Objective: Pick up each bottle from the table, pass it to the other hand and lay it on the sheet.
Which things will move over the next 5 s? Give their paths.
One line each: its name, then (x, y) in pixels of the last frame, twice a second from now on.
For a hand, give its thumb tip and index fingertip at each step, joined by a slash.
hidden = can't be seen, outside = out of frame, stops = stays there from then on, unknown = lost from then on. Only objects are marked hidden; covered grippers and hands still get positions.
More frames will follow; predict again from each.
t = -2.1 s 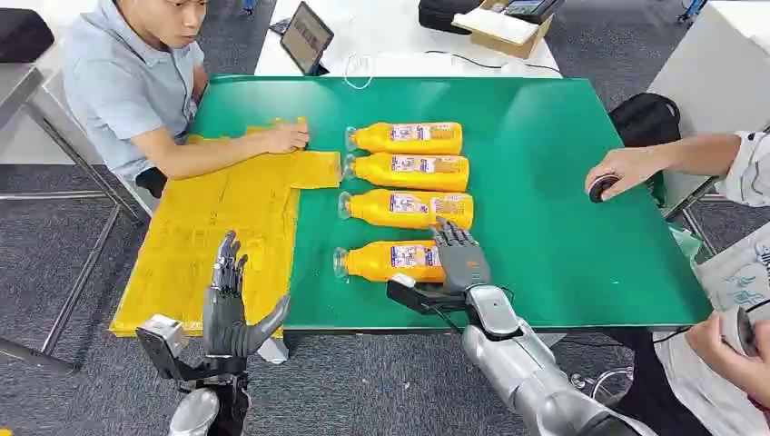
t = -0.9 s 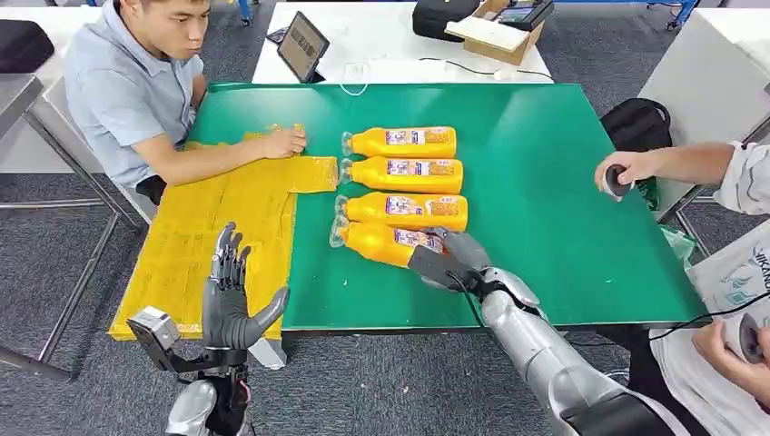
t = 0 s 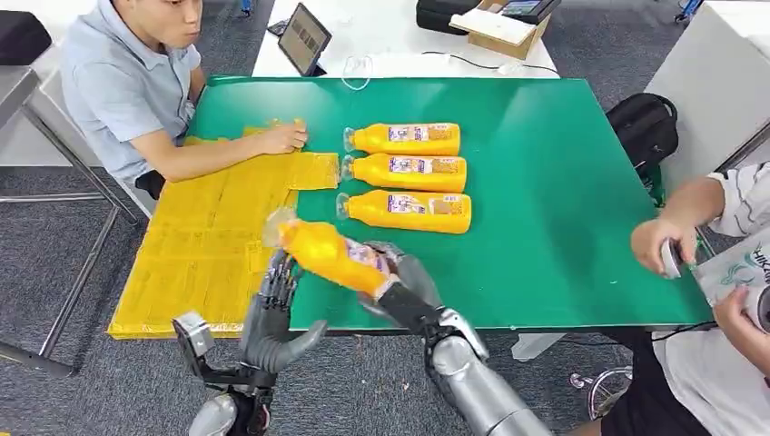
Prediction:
orange detergent bottle: (339, 258) (323, 277) (338, 296) (334, 290) (302, 286) (269, 283) (259, 275) (249, 267) (226, 232) (256, 213) (257, 224)
left robot hand: (324, 323)/(286, 248) (328, 305)/(286, 231) (328, 288)/(287, 208) (330, 291)/(286, 208) (323, 297)/(282, 220) (316, 302)/(278, 232) (303, 292)/(273, 235) (289, 282)/(268, 237) (265, 246)/(232, 216) (274, 238)/(245, 194) (259, 252)/(249, 199)
right robot hand: (362, 301)/(365, 243) (331, 322)/(348, 261) (323, 327)/(352, 283) (325, 322)/(351, 277) (316, 319)/(329, 265) (307, 316)/(307, 253) (301, 320)/(300, 247) (296, 324)/(294, 241) (284, 343)/(295, 235) (321, 352)/(323, 238) (342, 345)/(341, 236)
human hand (white shirt) on the right: (689, 259)/(656, 267) (724, 292)/(690, 299) (727, 269)/(698, 284) (746, 232)/(717, 250) (749, 250)/(718, 263) (751, 267)/(718, 276) (757, 236)/(735, 253) (763, 205)/(752, 231) (761, 165)/(745, 196) (755, 153)/(731, 187) (739, 154)/(714, 191)
human hand (white shirt, red bracelet) on the left: (760, 301)/(739, 290) (761, 303)/(739, 296) (764, 305)/(745, 302) (759, 319)/(736, 320) (763, 319)/(746, 316) (768, 319)/(756, 312) (763, 339)/(735, 340) (759, 360)/(714, 369) (667, 317)/(637, 333) (587, 287)/(560, 301) (572, 280)/(544, 295)

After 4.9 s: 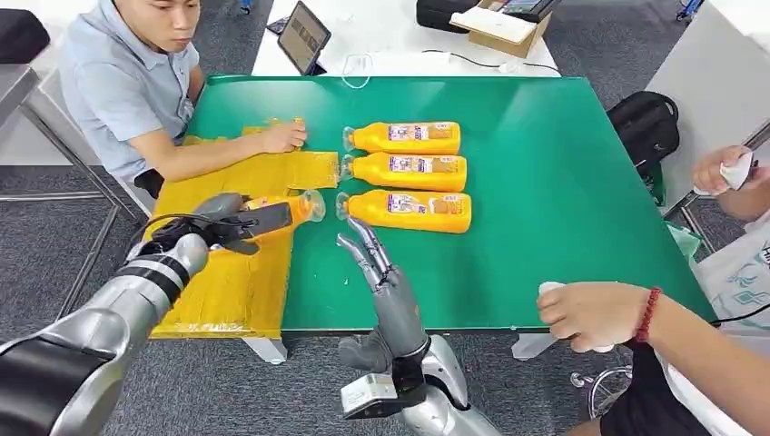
orange detergent bottle: (255, 220) (265, 236) (272, 241) (272, 242) (270, 239) (265, 234) (242, 155) (248, 126) stops
orange detergent bottle: (408, 210) (408, 210) (408, 210) (415, 227) (425, 255) (421, 257) (421, 257) (420, 252) (416, 241) (399, 233) (385, 231)
left robot hand: (256, 249)/(245, 196) (268, 261)/(266, 208) (290, 255)/(283, 193) (278, 228)/(234, 156) (259, 232)/(186, 160) (244, 243)/(160, 173) (258, 249)/(181, 179) (273, 258)/(207, 186) (274, 259)/(215, 188) (274, 269)/(232, 197) (289, 300)/(269, 231)
right robot hand: (340, 347)/(339, 236) (348, 337)/(348, 235) (350, 335)/(353, 236) (358, 331)/(368, 243) (376, 312)/(398, 238) (403, 295)/(422, 231) (405, 284)/(432, 227) (416, 275)/(442, 224) (429, 269)/(440, 227) (417, 276)/(427, 228) (392, 282)/(415, 232)
human hand (blue shirt) on the left: (298, 125)/(307, 135) (300, 126)/(308, 136) (290, 111)/(297, 120) (348, 199)/(358, 225) (345, 231)/(350, 255) (303, 224)/(306, 238) (280, 146)/(282, 163) (290, 129)/(289, 143) (295, 159)/(301, 168) stops
human hand (white shirt) on the right: (741, 153)/(716, 190) (733, 159)/(706, 195) (734, 161)/(706, 199) (706, 173)/(671, 179) (649, 175)/(622, 166) (622, 193)/(598, 179) (608, 193)/(589, 180) (606, 199)/(589, 190) (618, 196)/(600, 196) (662, 174)/(641, 192) (722, 226)/(691, 241)
human hand (white shirt, red bracelet) on the left: (568, 284)/(540, 299) (590, 265)/(561, 279) (653, 254)/(617, 261) (729, 272)/(705, 303) outside (768, 361)/(762, 373) (768, 364)/(763, 377) (768, 367)/(764, 379) outside (766, 311)/(746, 313) (767, 292)/(748, 303)

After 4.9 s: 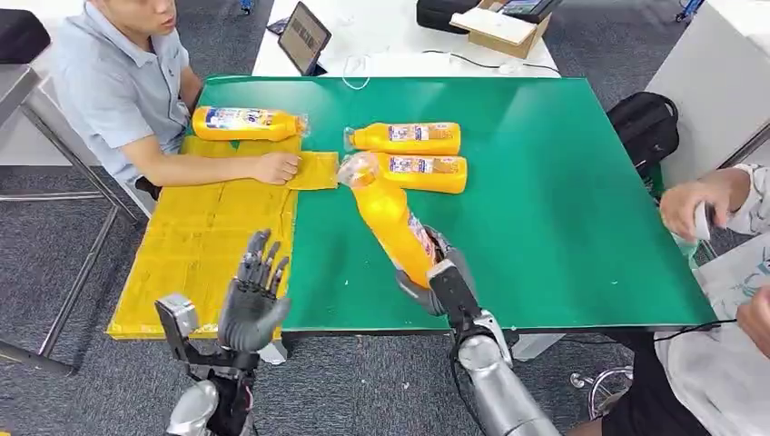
orange detergent bottle: (395, 225) (345, 256) (295, 287) (282, 265) (268, 244) (255, 223) (256, 236) (256, 249) stops
orange detergent bottle: (407, 171) (407, 171) (407, 171) (407, 171) (407, 171) (407, 171) (407, 171) (407, 171) (417, 216) (430, 246) (436, 243)
left robot hand: (286, 300)/(266, 231) (301, 300)/(280, 230) (315, 300)/(294, 229) (303, 282)/(285, 218) (291, 264)/(276, 206) (279, 246)/(267, 195) (291, 230)/(268, 172) (302, 214)/(269, 148) (239, 217)/(176, 167) (206, 229)/(122, 187) (224, 225)/(142, 182)
right robot hand: (398, 276)/(425, 228) (365, 305)/(377, 249) (331, 335)/(330, 271) (339, 335)/(347, 253) (348, 336)/(363, 235) (356, 336)/(380, 217) (348, 341)/(369, 226) (339, 346)/(357, 236) (391, 309)/(419, 230) (437, 278)/(466, 217) (436, 267)/(458, 213)
human hand (blue shirt) on the left: (295, 157)/(301, 165) (295, 157)/(301, 165) (295, 157)/(301, 165) (295, 156)/(301, 165) (295, 156)/(301, 165) (295, 155)/(301, 165) (321, 156)/(327, 170) (348, 156)/(354, 174) (363, 203)/(370, 224) (378, 234)/(375, 255) (374, 224)/(372, 243)
human hand (white shirt) on the right: (721, 222)/(691, 237) (730, 242)/(691, 254) (739, 263)/(692, 271) (732, 234)/(690, 251) (725, 206)/(688, 230) (718, 177)/(686, 210) (694, 163)/(666, 176) (670, 149)/(647, 142) (627, 153)/(609, 140) (591, 185)/(572, 172) (584, 201)/(566, 187)
human hand (white shirt, red bracelet) on the left: (768, 291)/(748, 303) (767, 293)/(747, 303) (766, 295)/(746, 303) (697, 294)/(674, 303) (628, 293)/(602, 302) (559, 291)/(531, 301) (645, 300)/(617, 310) (731, 310)/(704, 319) outside outside outside

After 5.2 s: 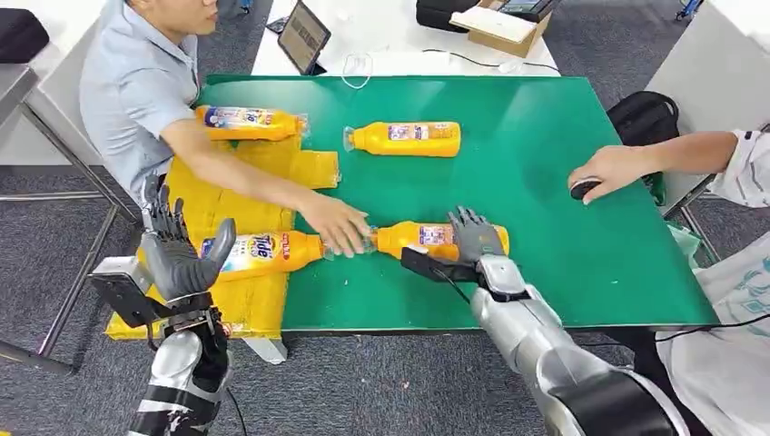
orange detergent bottle: (256, 254) (249, 211) (241, 168) (241, 148) stops
orange detergent bottle: (438, 241) (427, 238) (416, 235) (384, 196) (328, 229) (252, 280) (222, 269) (176, 237) (183, 207) (274, 210) (291, 236)
left robot hand: (230, 220)/(152, 178) (236, 225)/(162, 178) (243, 229)/(173, 178) (299, 278)/(257, 217) (318, 301)/(274, 231) (303, 287)/(259, 224) (278, 274)/(238, 219) (224, 232)/(196, 205) (226, 204)/(180, 187) (286, 232)/(255, 184) (310, 255)/(292, 211)
right robot hand: (431, 261)/(451, 213) (431, 261)/(446, 216) (431, 261)/(440, 218) (388, 240)/(413, 193) (345, 271)/(365, 217) (302, 320)/(294, 252) (287, 330)/(270, 250) (272, 349)/(247, 246) (267, 346)/(259, 208) (251, 352)/(224, 208) (244, 352)/(207, 217)
human hand (blue shirt) on the left: (366, 217)/(369, 235) (335, 207)/(339, 221) (305, 197)/(308, 207) (300, 185)/(303, 194) (300, 185)/(303, 194) (300, 185)/(303, 194) (300, 185)/(303, 194) (300, 185)/(303, 194) (300, 184)/(304, 193) (295, 171)/(306, 179) (301, 166)/(309, 184)
human hand (white shirt) on the right: (586, 201)/(569, 185) (621, 178)/(600, 181) (655, 155)/(630, 177) (707, 179)/(677, 210) (749, 306)/(725, 327) (768, 315)/(748, 344) (768, 283)/(746, 315) (768, 217)/(760, 260) (768, 184)/(764, 229) (768, 199)/(763, 242) (768, 205)/(763, 251)
human hand (white shirt, red bracelet) on the left: outside outside (766, 325)/(751, 308) (768, 323)/(756, 330) outside outside outside outside (664, 308)/(640, 331) (561, 293)/(541, 312) (571, 299)/(550, 316)

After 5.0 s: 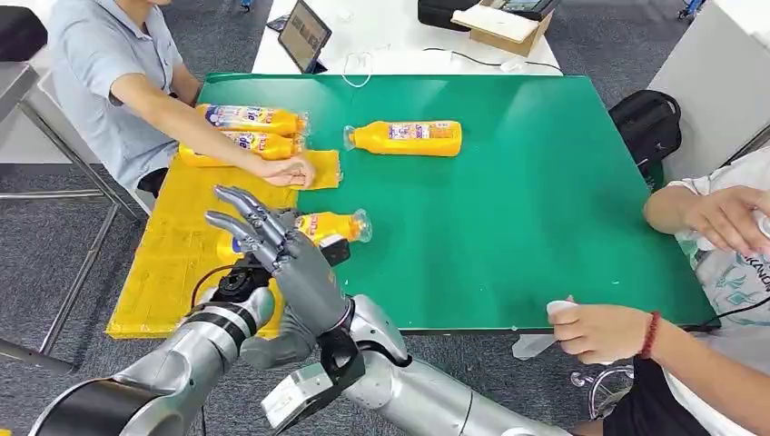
orange detergent bottle: (291, 236) (308, 254) (319, 265) (318, 265) (317, 267) (317, 263) (253, 195) (237, 180) stops
orange detergent bottle: (405, 139) (405, 139) (405, 139) (405, 139) (405, 139) (405, 139) (405, 139) (413, 169) (422, 207) (431, 245) (431, 242)
left robot hand: (310, 255)/(292, 211) (334, 273)/(333, 227) (350, 281)/(361, 231) (354, 273)/(371, 219) (305, 242)/(301, 187) (262, 247)/(219, 212) (270, 267)/(208, 220) (284, 269)/(218, 214) (295, 267)/(229, 205) (307, 265)/(239, 196) (306, 267)/(240, 200)
right robot hand: (244, 352)/(207, 217) (251, 349)/(213, 216) (259, 344)/(223, 213) (270, 336)/(240, 205) (314, 348)/(303, 213) (424, 300)/(484, 206) (485, 282)/(527, 212) (479, 275)/(503, 212) (460, 267)/(472, 209) (440, 260)/(442, 206) (446, 262)/(458, 211)
human hand (blue shirt) on the left: (301, 166)/(309, 184) (305, 168)/(314, 184) (307, 171)/(316, 184) (305, 173)/(314, 186) (311, 178)/(315, 196) (301, 228)/(305, 249) (273, 167)/(272, 190) (287, 161)/(285, 185) (313, 176)/(311, 201) (338, 190)/(337, 217) (205, 125)/(208, 138)
human hand (white shirt) on the right: (768, 205)/(763, 251) (768, 206)/(762, 252) (767, 197)/(762, 242) (766, 170)/(763, 215) (763, 108)/(747, 131) (708, 108)/(683, 103) (661, 141)/(632, 128) (642, 174)/(611, 162) (628, 207)/(596, 197) (614, 240)/(581, 231) (600, 224)/(574, 214)
human hand (white shirt, red bracelet) on the left: (571, 299)/(550, 316) (608, 292)/(579, 311) (650, 290)/(613, 309) (698, 296)/(653, 310) (744, 341)/(696, 356) (763, 381)/(744, 390) outside outside outside outside outside

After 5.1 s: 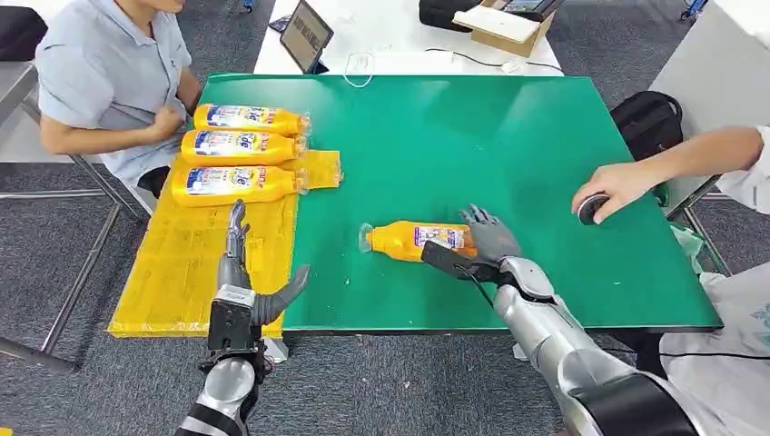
orange detergent bottle: (431, 242) (425, 240) (415, 234) (396, 209) (387, 195) (308, 259) (284, 273) (274, 275) (264, 277) (268, 278) (276, 279)
left robot hand: (306, 267)/(241, 201) (306, 267)/(243, 201) (299, 265)/(238, 200) (272, 265)/(217, 204) (273, 284)/(237, 213) (294, 289)/(259, 206) (299, 292)/(271, 209) (301, 295)/(279, 215) (302, 298)/(288, 220) (299, 294)/(293, 228) (295, 289)/(297, 236)
right robot hand: (448, 263)/(461, 212) (445, 261)/(455, 217) (439, 259)/(446, 218) (421, 251)/(432, 203) (400, 252)/(423, 200) (341, 311)/(347, 247) (323, 323)/(325, 258) (314, 324)/(317, 259) (305, 325)/(308, 260) (306, 327)/(311, 263) (309, 330)/(316, 267)
human hand (blue shirt) on the left: (178, 112)/(182, 122) (183, 126)/(186, 135) (182, 139)/(186, 145) outside outside outside outside outside outside outside outside
human hand (white shirt) on the right: (597, 220)/(573, 211) (602, 230)/(580, 221) (621, 220)/(597, 216) (692, 188)/(659, 208) (754, 266)/(719, 285) (766, 288)/(742, 310) (763, 298)/(737, 317) (757, 304)/(726, 320) (750, 311)/(714, 322) stops

